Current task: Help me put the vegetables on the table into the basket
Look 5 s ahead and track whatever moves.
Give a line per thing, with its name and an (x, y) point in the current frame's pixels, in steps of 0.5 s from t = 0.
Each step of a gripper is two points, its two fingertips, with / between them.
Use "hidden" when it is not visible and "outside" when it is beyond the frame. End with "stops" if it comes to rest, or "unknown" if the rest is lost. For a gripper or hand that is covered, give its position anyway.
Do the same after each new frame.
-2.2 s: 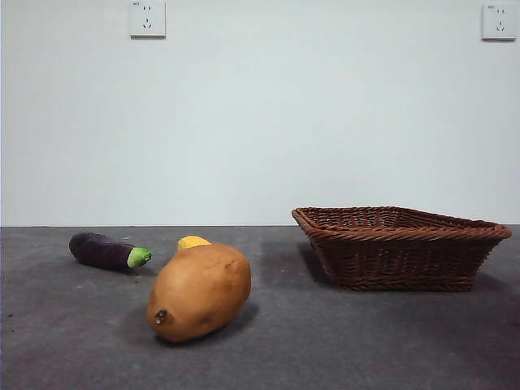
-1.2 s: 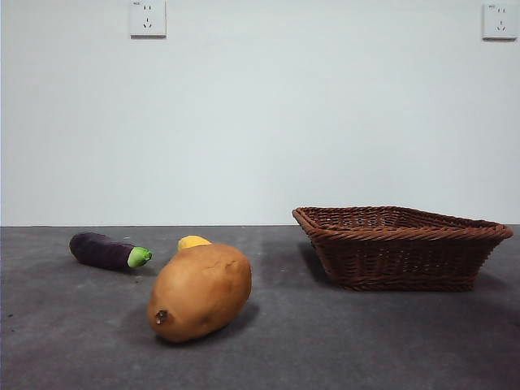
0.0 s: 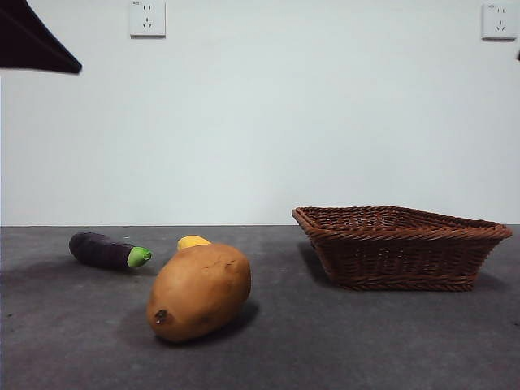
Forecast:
brown wicker basket: (401, 247) (401, 247) (401, 247) (398, 247) (408, 231) (430, 175) (434, 132) (434, 132) (434, 133) (432, 133) (414, 129)
yellow corn cob: (198, 250) (198, 250) (198, 250) (198, 250) (198, 250) (198, 250) (198, 250) (198, 250) (204, 246) (261, 157) (323, 82)
left gripper: (79, 73)/(82, 67) (99, 98)/(104, 92) (75, 134)/(81, 128) (72, 139)/(78, 132) (74, 135)/(80, 128) (101, 149)/(132, 133) (145, 202)/(208, 177) (168, 245)/(235, 226) (185, 243)/(232, 235) (245, 158)/(280, 148) (304, 79)/(349, 53)
right gripper: (518, 58)/(518, 73) (458, 105)/(485, 122) (408, 194)/(479, 217) (418, 220)/(455, 227) (441, 206)/(450, 203) (468, 139)/(477, 135) (483, 92)/(492, 88) (483, 91)/(492, 87) (484, 92)/(493, 88) (479, 92)/(488, 87) (453, 88)/(463, 84)

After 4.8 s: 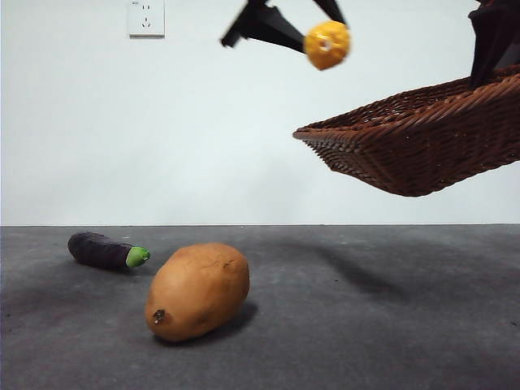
brown wicker basket: (428, 132) (397, 127) (405, 134) (423, 139) (438, 143) (443, 144) (438, 142) (409, 134) (381, 127) (392, 136) (395, 141)
yellow corn cob: (327, 45) (319, 127) (325, 138) (349, 147) (369, 151) (377, 151) (370, 149) (331, 140) (301, 136) (308, 150) (308, 155)
large brown potato: (199, 292) (199, 292) (199, 292) (199, 292) (199, 292) (194, 292) (244, 204) (325, 14) (349, 72) (378, 120) (388, 140)
left gripper: (310, 50)/(346, 29) (296, 112)/(352, 80) (241, 28)/(306, 14) (190, 133)/(274, 129) (161, 236)/(255, 231) (164, 276)/(245, 279) (216, 201)/(292, 199) (297, 37)/(365, 4) (267, 92)/(349, 36) (99, 140)/(179, 110) (43, 204)/(122, 180)
right gripper: (471, 91)/(481, 86) (431, 86)/(441, 81) (437, 95)/(448, 90) (461, 99)/(471, 93) (482, 101)/(492, 95) (489, 102)/(499, 96) (482, 101)/(492, 95) (443, 94)/(453, 88) (407, 87)/(418, 82) (417, 95)/(428, 90) (419, 99)/(429, 93)

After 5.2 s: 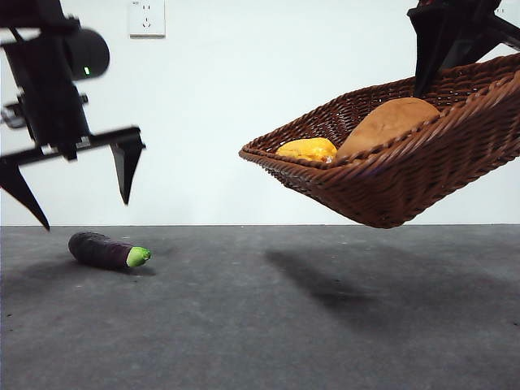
brown wicker basket: (394, 141) (387, 141) (388, 143) (387, 141) (362, 115) (365, 121) (370, 154) (394, 231) (403, 250) stops
yellow corn cob: (307, 154) (306, 153) (306, 154) (305, 153) hidden hidden (281, 161) (326, 223) (335, 232) stops
large brown potato: (387, 141) (388, 145) (390, 148) (387, 145) (345, 101) (351, 108) (351, 150) (374, 230) (384, 241) stops
purple eggplant: (108, 252) (108, 252) (100, 253) (175, 90) (318, 40) hidden (310, 148) (353, 214) (357, 230) stops
left gripper: (49, 231)/(127, 205) (56, 269)/(130, 244) (78, 249)/(113, 247) (159, 99)/(186, 82) (302, 55)/(339, 31) (296, 89)/(357, 34) outside outside outside outside outside
right gripper: (417, 99)/(427, 93) (412, 98)/(422, 92) (411, 98)/(422, 91) (411, 97)/(422, 91) (388, 75)/(399, 71) (387, 79)/(399, 75) (392, 112)/(402, 106) (423, 198)/(432, 194) (428, 195)/(462, 206) outside outside

